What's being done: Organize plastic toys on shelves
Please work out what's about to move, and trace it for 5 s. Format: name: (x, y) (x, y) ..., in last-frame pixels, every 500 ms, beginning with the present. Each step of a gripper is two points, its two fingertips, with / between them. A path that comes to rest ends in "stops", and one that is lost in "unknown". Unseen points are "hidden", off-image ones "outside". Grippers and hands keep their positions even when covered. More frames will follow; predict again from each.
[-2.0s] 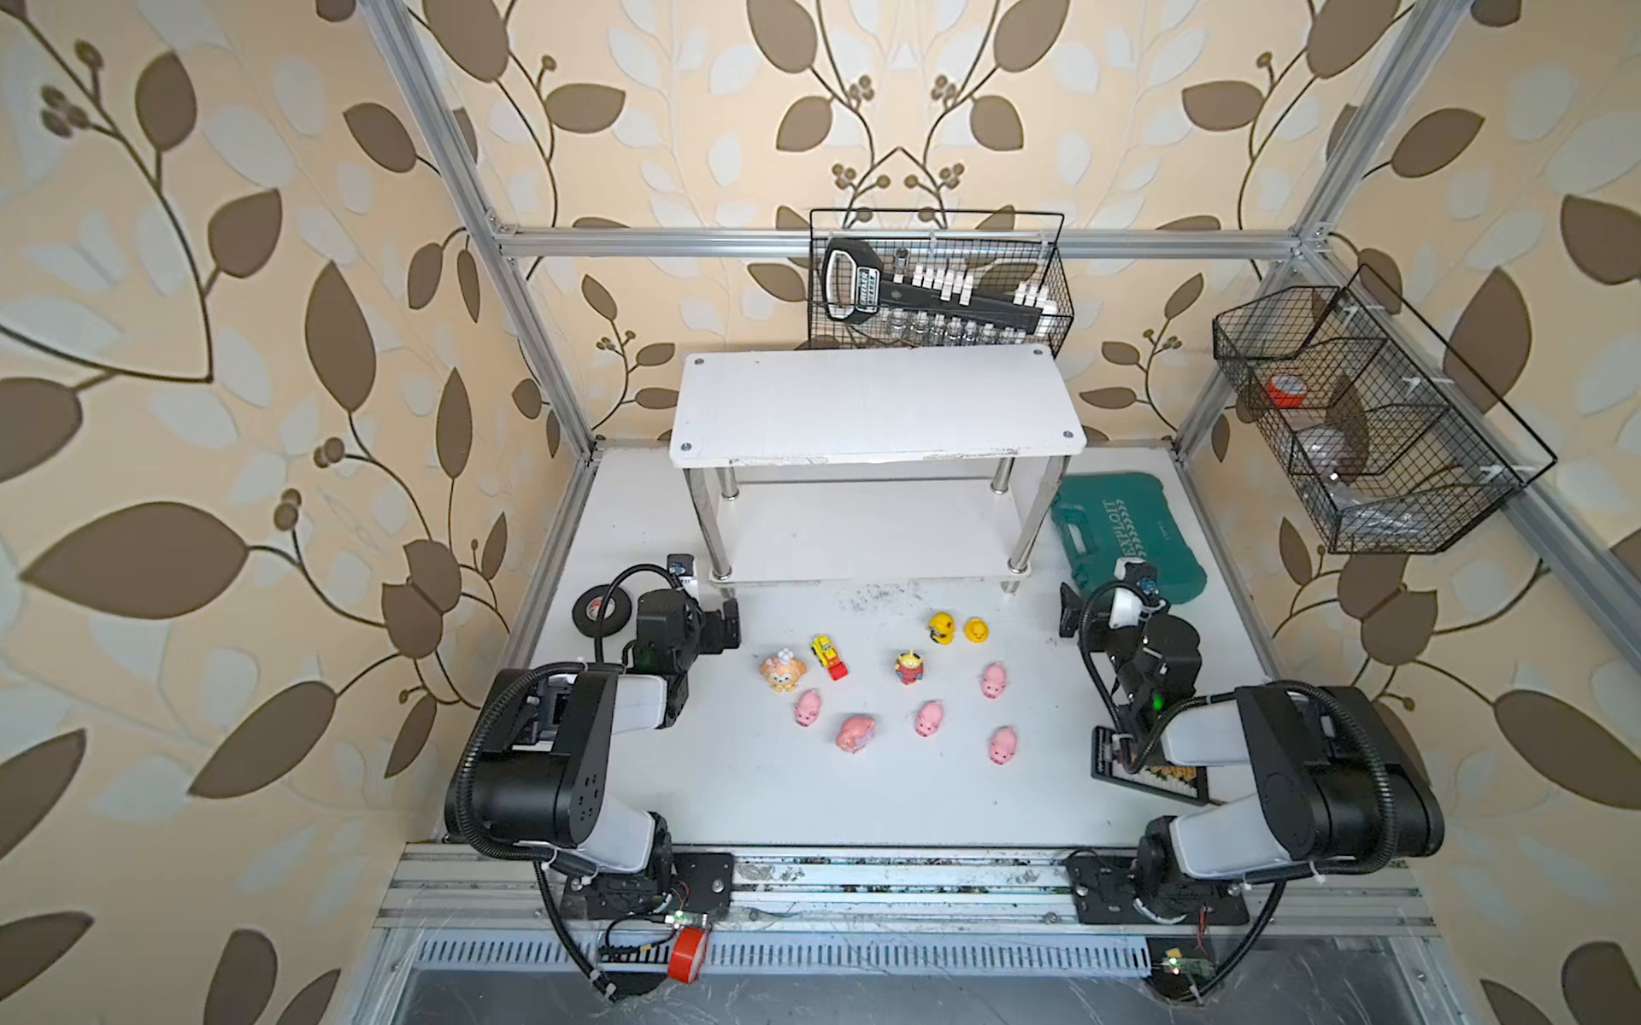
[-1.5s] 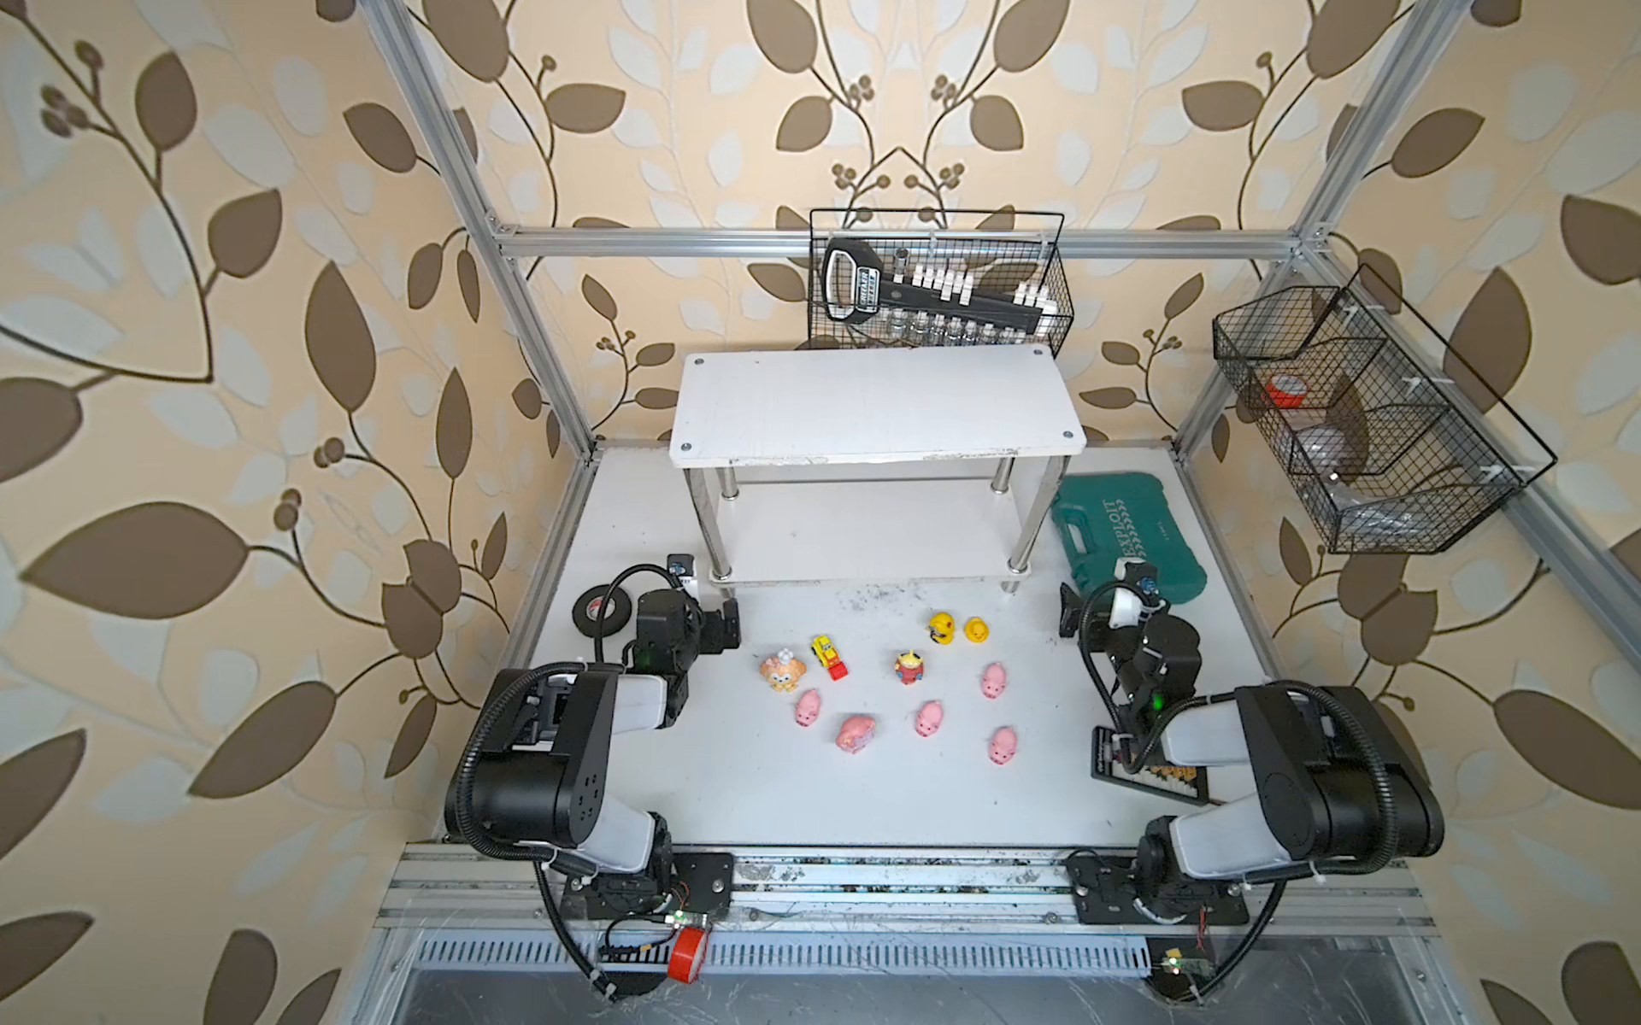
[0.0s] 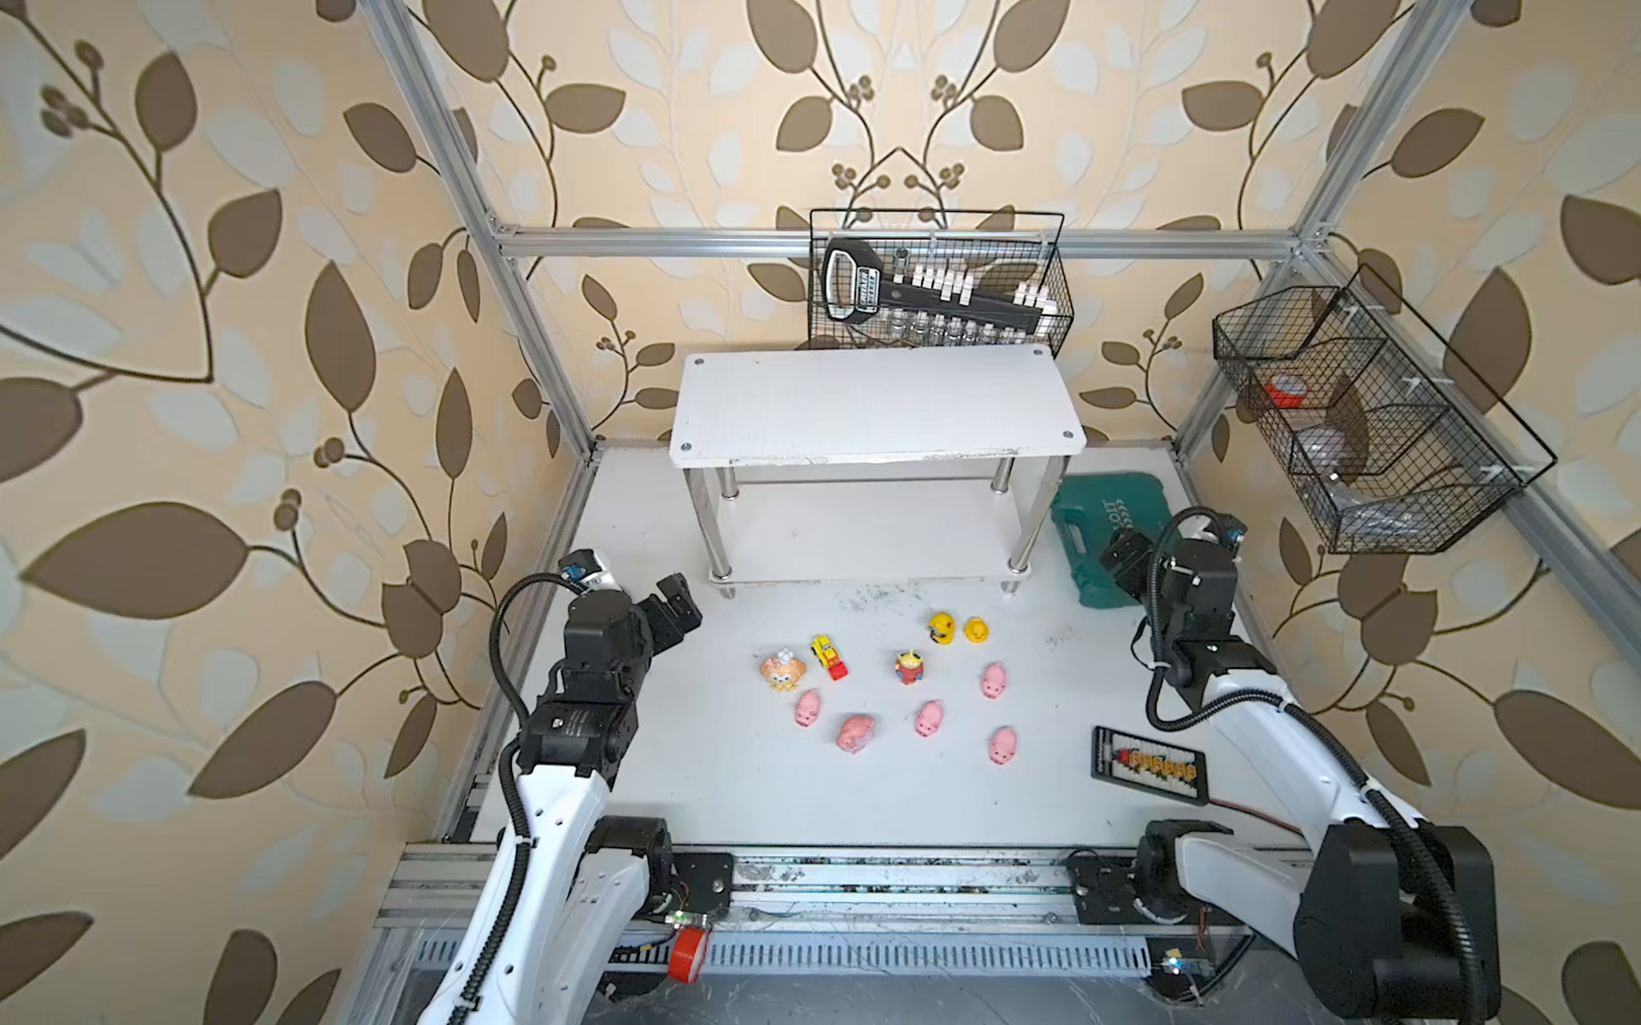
pink figurine with yellow top: (908, 666) (908, 666) (908, 666) hidden hidden hidden hidden hidden hidden hidden (903, 495)
robot's left gripper: (621, 611)/(682, 579) (646, 692)/(697, 647) stops
robot's right gripper: (1118, 530)/(1170, 568) (1013, 600)/(1068, 619) (917, 677)/(967, 671) (884, 669)/(933, 662) (877, 674)/(929, 666) (883, 676)/(928, 669) (886, 673)/(926, 667) (889, 667)/(921, 662) (894, 667)/(918, 662) (864, 600)/(890, 593) (897, 461)/(927, 457)

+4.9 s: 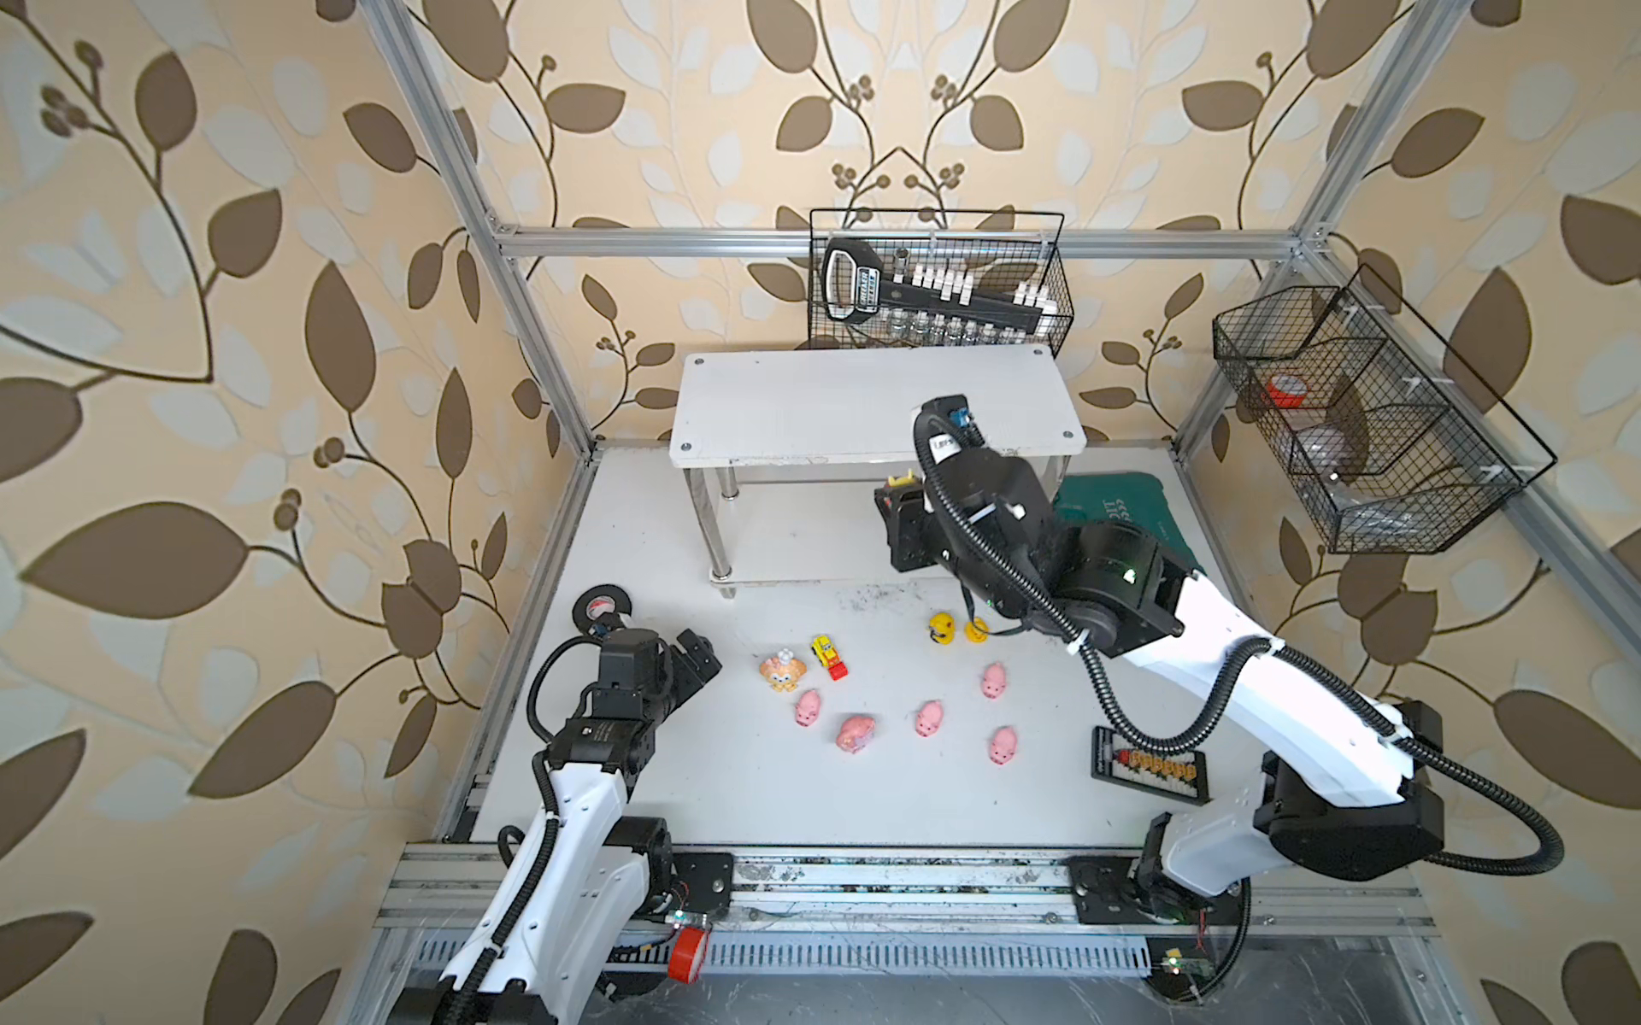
pink figurine with yellow top: (903, 495) hidden hidden hidden hidden hidden hidden hidden hidden (967, 405) (967, 405)
robot's right gripper: (880, 497)/(910, 491) (940, 401)/(969, 399) (943, 403)/(971, 400) (937, 402)/(965, 398) (952, 402)/(979, 400) (953, 404)/(980, 401) (948, 402)/(980, 398) (938, 404)/(984, 399) (926, 398)/(999, 389) (1037, 471)/(1101, 461) (1017, 661)/(1054, 662)

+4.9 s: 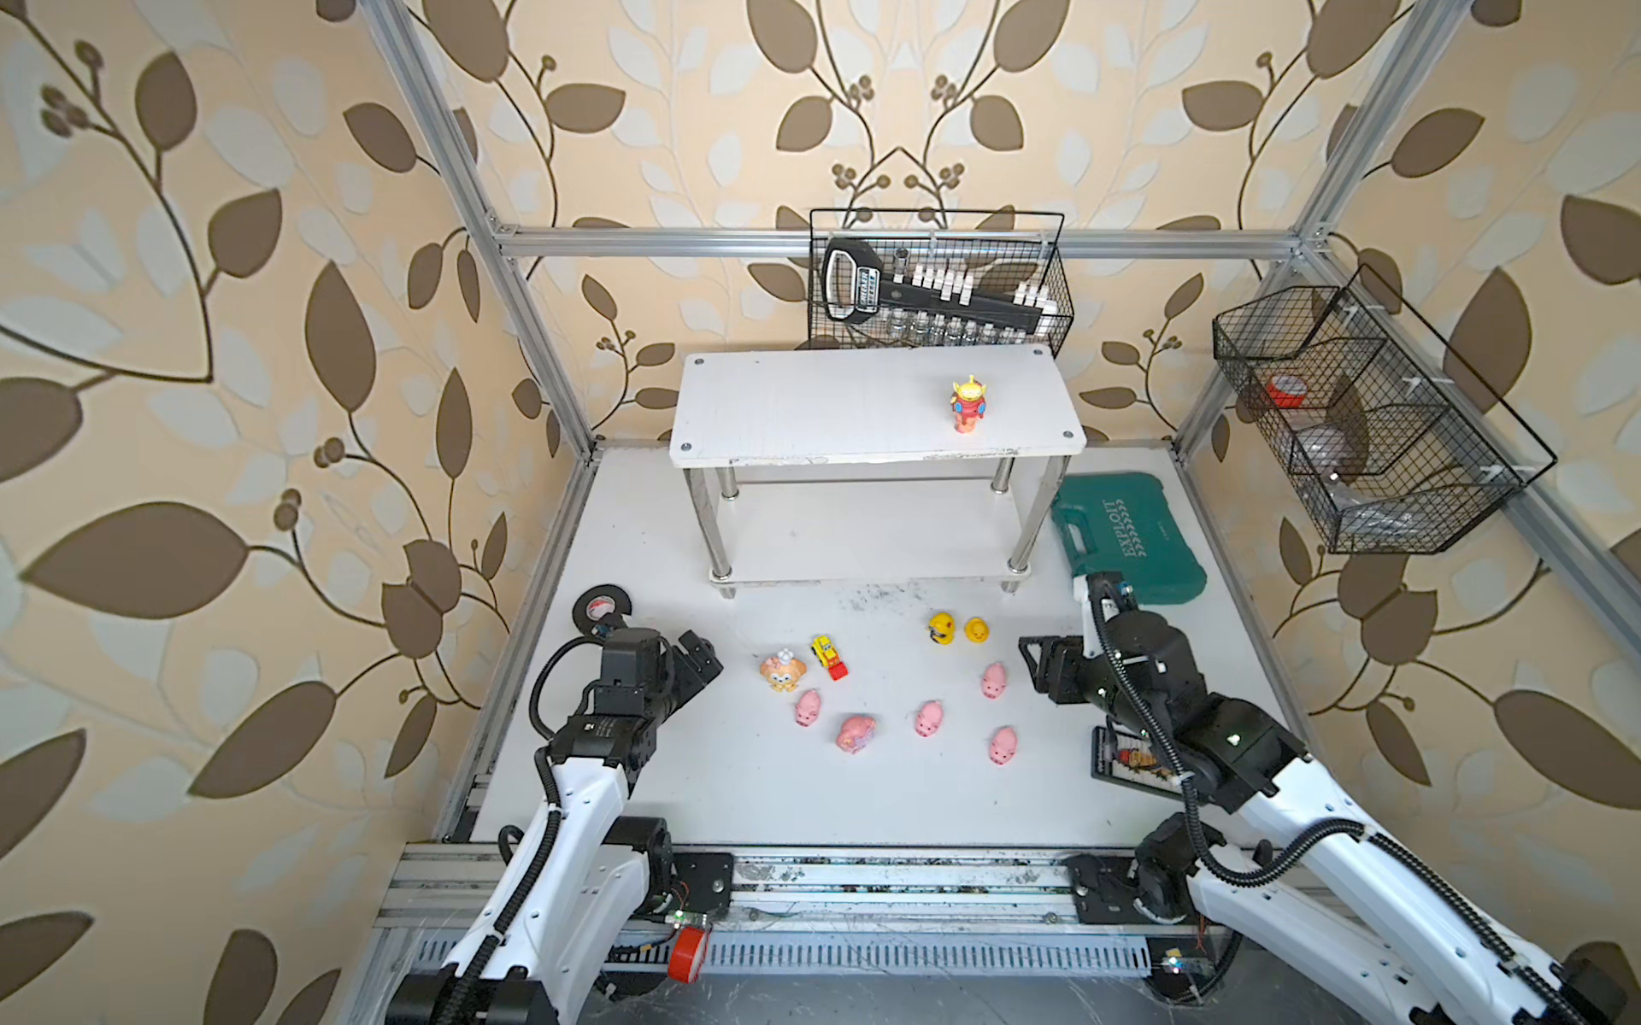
robot's left gripper: (659, 688)/(708, 647) (659, 689)/(709, 648) (659, 689)/(708, 647) (678, 673)/(721, 637) (719, 685)/(771, 664) stops
robot's right gripper: (1020, 641)/(1062, 641) (966, 665)/(997, 668) (917, 621)/(954, 627) (916, 628)/(952, 632) (916, 632)/(949, 634) (915, 627)/(951, 628) (921, 617)/(947, 618) (924, 618)/(943, 619) (916, 608)/(935, 604) (959, 546)/(981, 540) (1084, 389)/(1109, 388)

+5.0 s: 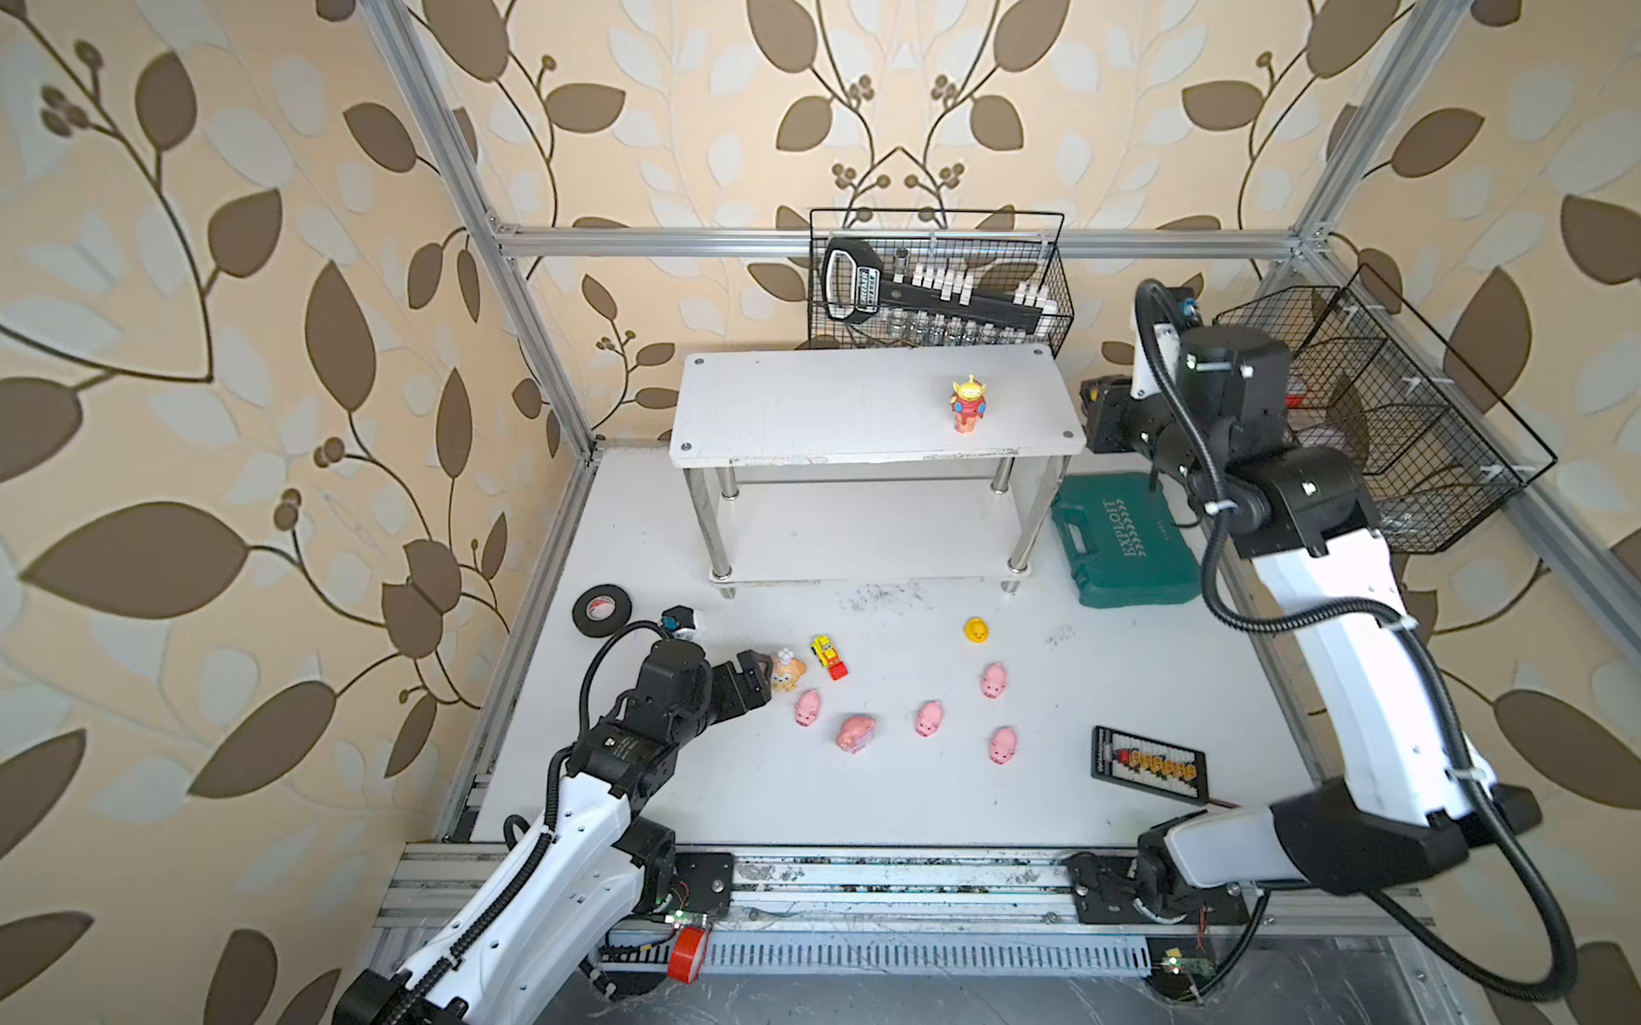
robot's right gripper: (1084, 389)/(1109, 388) (1019, 399)/(1040, 395) (1018, 401)/(1040, 398) (1008, 404)/(1038, 398) (998, 401)/(1049, 392) (1029, 399)/(1086, 392) (1022, 432)/(1075, 428) (1017, 423)/(1068, 420) (1024, 420)/(1076, 418) (1031, 422)/(1083, 420) (1043, 423)/(1096, 421)

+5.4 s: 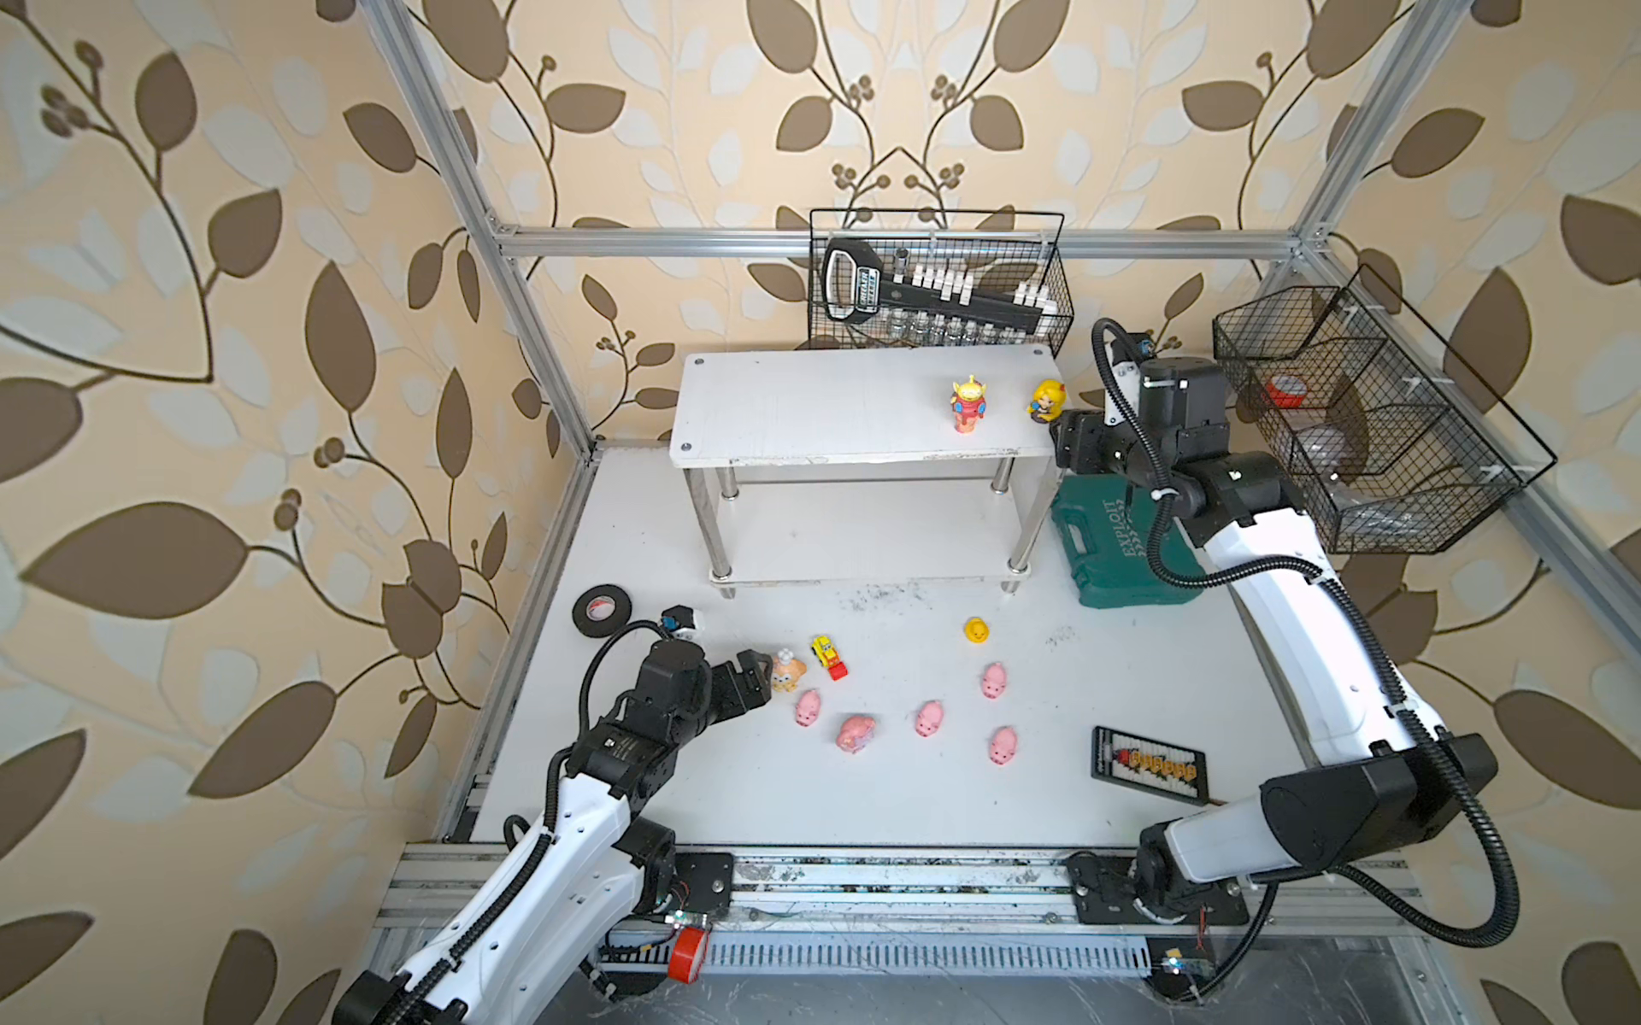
small yellow duck toy: (977, 630) (977, 630) (977, 630) (977, 630) (977, 630) (977, 630) hidden hidden hidden (918, 584) (877, 482)
robot's right gripper: (1053, 425)/(1106, 424) (1053, 421)/(1106, 420) (1055, 418)/(1108, 417) (1102, 514)/(1154, 517) (1011, 667)/(1043, 672) (975, 645)/(1006, 648) (963, 627)/(990, 629) (960, 631)/(983, 632) (958, 636)/(975, 634) (923, 604)/(940, 600) (866, 470)/(885, 466)

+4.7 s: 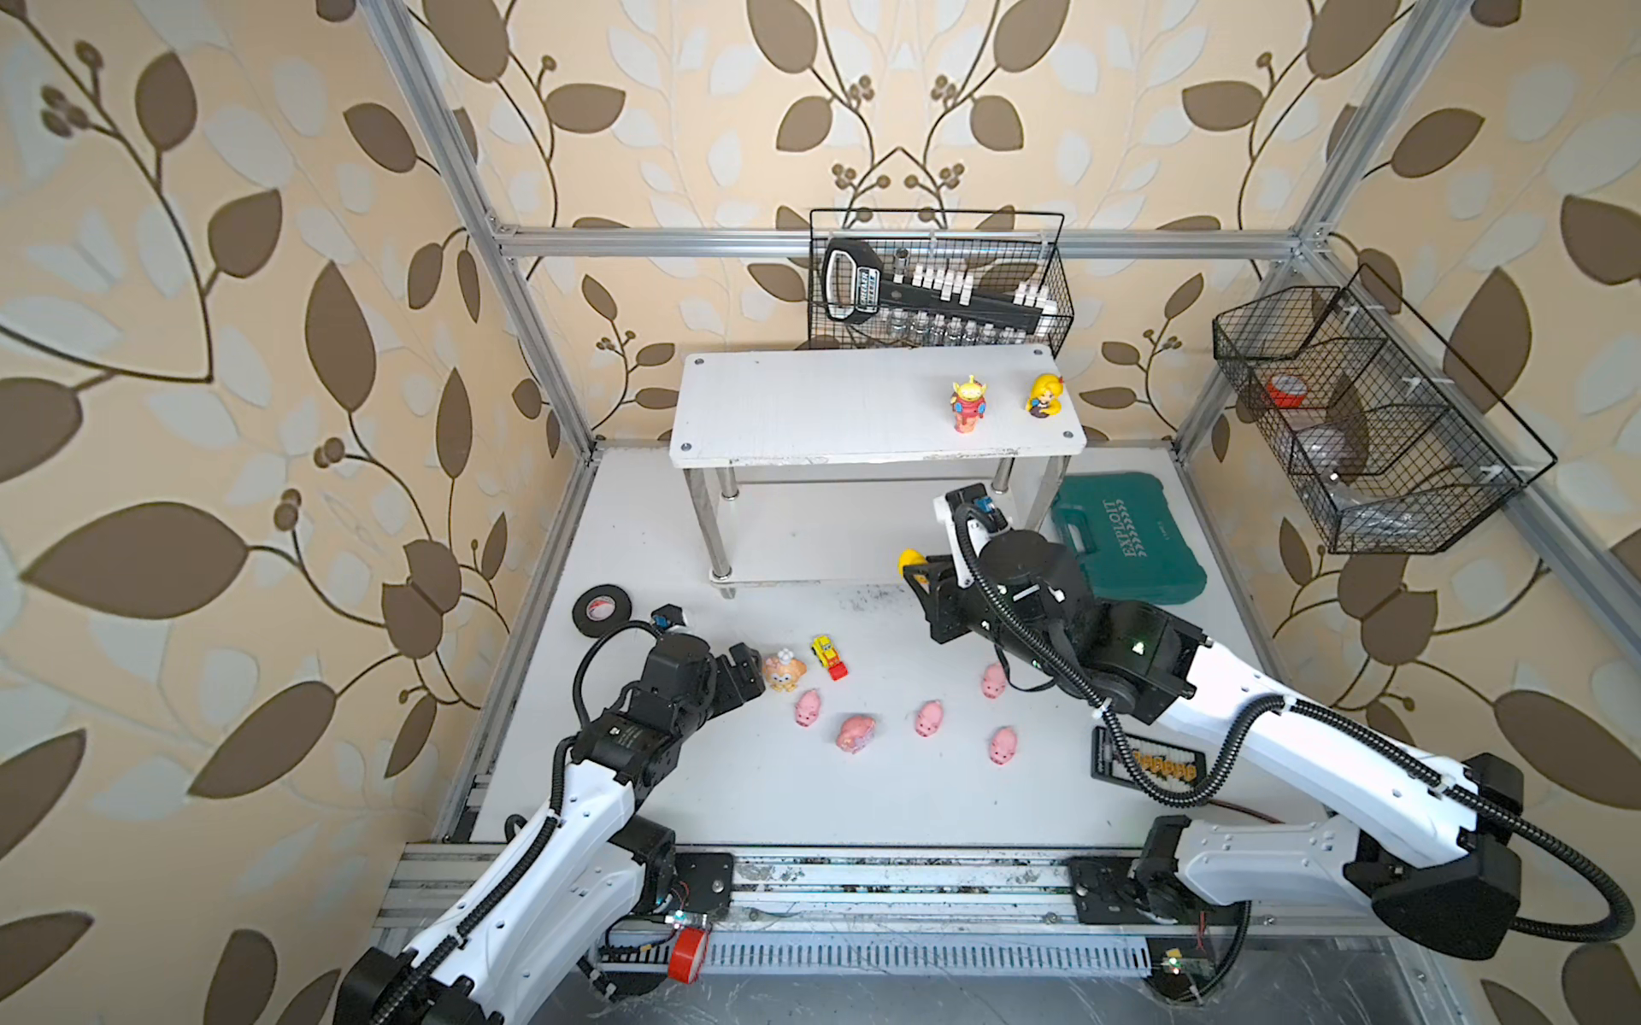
small yellow duck toy: (913, 564) (854, 428) (838, 420) hidden hidden hidden (846, 420) stops
robot's left gripper: (702, 682)/(757, 657) (701, 675)/(757, 652) (701, 674)/(757, 651) (702, 673)/(758, 650) (702, 672)/(758, 650) (702, 673)/(758, 650) (694, 679)/(751, 654) (719, 674)/(773, 650) (745, 688)/(797, 670) (754, 685)/(805, 669) (770, 682)/(812, 672)
robot's right gripper: (906, 572)/(923, 566) (846, 433)/(865, 430) (832, 419)/(851, 419) (836, 423)/(861, 422) (828, 415)/(868, 415) (851, 471)/(901, 459) (912, 640)/(947, 623) (997, 656)/(1037, 653) (1011, 641)/(1058, 644) stops

